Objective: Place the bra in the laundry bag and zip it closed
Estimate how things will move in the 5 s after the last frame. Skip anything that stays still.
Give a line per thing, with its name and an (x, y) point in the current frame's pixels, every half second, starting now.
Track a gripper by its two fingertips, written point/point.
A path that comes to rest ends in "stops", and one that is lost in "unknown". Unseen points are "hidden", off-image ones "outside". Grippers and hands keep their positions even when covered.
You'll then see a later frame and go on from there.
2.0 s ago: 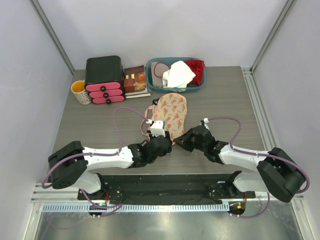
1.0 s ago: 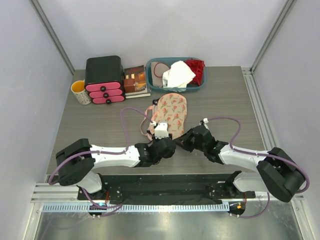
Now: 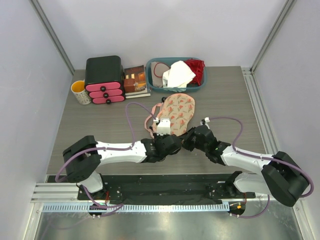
peach floral laundry bag: (174, 119) (180, 120) (181, 122) (183, 123) (185, 123) (185, 123) (185, 123) (185, 123) (184, 123) (180, 122) (165, 128)
navy blue bra: (168, 106) (175, 107) (175, 109) (176, 109) (177, 109) (177, 109) (177, 109) (177, 109) (177, 110) (172, 110) (147, 125)
robot's left gripper: (165, 141)/(166, 141) (154, 138)/(154, 138) (154, 143)/(160, 145) (166, 144)/(173, 147) (170, 142)/(175, 144) (166, 142)/(171, 145) (165, 144)/(172, 147) (167, 144)/(173, 146) (169, 145)/(169, 145) (160, 138)/(160, 138) (170, 154)/(170, 154)
robot's right gripper: (174, 140)/(175, 140) (181, 142)/(181, 143) (187, 145)/(188, 145) (187, 146)/(187, 147) (187, 146)/(187, 146) (187, 146)/(188, 146) (187, 146)/(188, 146) (187, 146)/(188, 146) (188, 146)/(188, 146) (188, 144)/(188, 144) (188, 135)/(192, 137)

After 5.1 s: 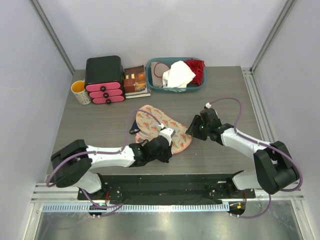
peach floral laundry bag: (162, 130) (163, 131) (163, 131) (163, 131) (163, 131) (163, 131) (160, 126) (158, 124) (158, 124) (159, 123) (164, 129)
navy blue bra: (142, 128) (143, 130) (143, 130) (142, 131) (142, 131) (142, 131) (140, 132) (140, 131) (140, 130) (141, 131) (145, 138)
robot's left gripper: (171, 154)/(171, 154) (183, 150)/(183, 150) (182, 150)/(183, 150) (169, 148)/(169, 148) (161, 148)/(166, 151) (163, 145)/(171, 149) (155, 142)/(166, 147) (161, 138)/(167, 145) (163, 134)/(168, 139) (173, 132)/(173, 132) (177, 140)/(177, 140)
robot's right gripper: (186, 133)/(194, 136) (186, 140)/(197, 146) (184, 140)/(187, 143) (185, 141)/(186, 141) (184, 140)/(189, 143) (185, 142)/(193, 146) (182, 121)/(193, 125) (191, 136)/(202, 139) (192, 140)/(203, 143) (192, 140)/(202, 143) (191, 141)/(194, 142)

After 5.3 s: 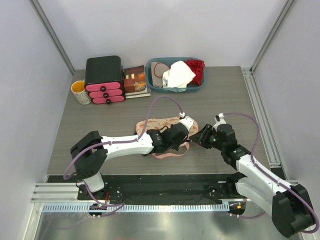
peach floral laundry bag: (167, 133) (167, 133) (167, 133) (168, 134) (169, 134) (171, 139) (170, 146) (169, 146) (168, 146) (166, 147) (166, 145)
navy blue bra: (146, 142) (146, 142) (147, 142) (148, 143) (149, 143) (152, 151) (158, 163) (158, 164) (156, 164) (152, 163) (149, 161)
robot's left gripper: (178, 141)/(178, 141) (178, 140)/(179, 140) (180, 141)/(180, 141) (181, 141)/(181, 141) (182, 143)/(183, 143) (191, 147)/(191, 147) (187, 146)/(187, 147) (185, 146)/(185, 146) (183, 146)/(183, 146) (181, 144)/(181, 144) (174, 140)/(180, 145)
robot's right gripper: (190, 137)/(193, 139) (189, 140)/(191, 141) (188, 142)/(190, 143) (191, 144)/(193, 145) (189, 143)/(189, 143) (188, 143)/(188, 143) (188, 140)/(195, 142) (197, 141)/(204, 143) (195, 140)/(203, 143) (189, 145)/(194, 147) (182, 148)/(183, 149)

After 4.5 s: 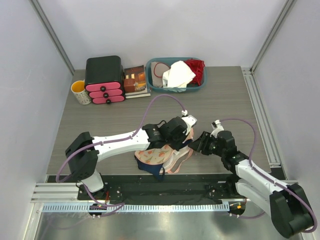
peach floral laundry bag: (166, 148) (166, 145) (166, 143) (161, 142) (161, 137) (161, 135) (161, 133) (161, 131) (162, 130) (160, 129) (158, 125)
navy blue bra: (152, 163) (149, 161) (148, 160) (144, 158) (140, 142) (139, 136) (138, 133) (137, 131) (139, 128) (139, 128) (138, 125)
robot's left gripper: (181, 144)/(181, 144) (173, 139)/(180, 145) (160, 146)/(169, 148) (165, 156)/(170, 157) (160, 138)/(165, 139) (160, 149)/(167, 151) (175, 154)/(179, 154) (175, 144)/(176, 144) (171, 144)/(172, 144) (160, 150)/(168, 151) (165, 148)/(172, 148)
robot's right gripper: (189, 145)/(193, 146) (181, 148)/(181, 148) (185, 149)/(185, 149) (182, 149)/(182, 150) (171, 155)/(175, 156) (178, 148)/(187, 149) (187, 139)/(197, 144) (183, 139)/(187, 142) (184, 142)/(184, 142) (179, 142)/(180, 143) (176, 138)/(176, 138)

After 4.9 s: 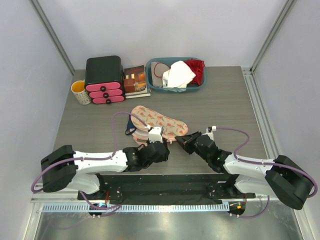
peach floral laundry bag: (158, 125) (159, 124) (160, 124) (161, 125) (161, 128) (164, 130) (167, 131) (171, 134) (177, 136) (175, 134) (170, 128)
navy blue bra: (138, 125) (139, 123) (139, 123) (140, 124) (140, 125) (143, 132) (146, 139) (153, 148) (165, 159) (166, 157) (172, 151)
robot's left gripper: (163, 150)/(169, 151) (169, 143)/(177, 144) (170, 139)/(175, 140) (170, 138)/(170, 138) (167, 142)/(167, 142) (162, 142)/(162, 142) (156, 145)/(156, 145) (173, 153)/(173, 153) (184, 148)/(191, 151) (160, 147)/(171, 153) (150, 152)/(162, 158)
robot's right gripper: (176, 138)/(176, 138) (177, 138)/(177, 138) (177, 137)/(177, 138) (177, 137)/(177, 138) (181, 138)/(181, 139) (187, 136)/(187, 136) (197, 132)/(198, 132) (194, 118)/(196, 118) (192, 122)/(202, 124) (183, 144)/(193, 147) (176, 122)/(184, 123)

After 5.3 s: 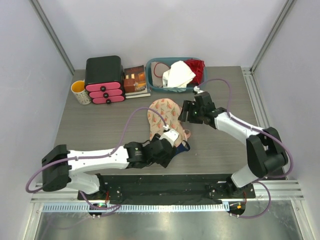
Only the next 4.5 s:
peach floral laundry bag: (166, 124) (166, 123) (166, 122) (166, 124) (167, 127) (168, 127) (168, 128) (169, 129) (169, 132) (162, 133)
navy blue bra: (176, 146) (174, 150) (175, 151) stops
robot's left gripper: (159, 149)/(169, 157) (166, 145)/(173, 152) (171, 144)/(172, 144) (175, 143)/(176, 143) (177, 144)/(177, 144) (177, 144)/(177, 144) (177, 145)/(178, 145) (179, 147)/(179, 147) (182, 151)/(182, 151) (181, 152)/(181, 152)
robot's right gripper: (179, 119)/(190, 120) (187, 147)/(196, 149) (182, 155)/(189, 159) (176, 153)/(181, 155) (177, 153)/(181, 155) (178, 156)/(183, 159) (176, 156)/(178, 157) (180, 154)/(180, 154) (178, 147)/(179, 147) (177, 147)/(179, 148)

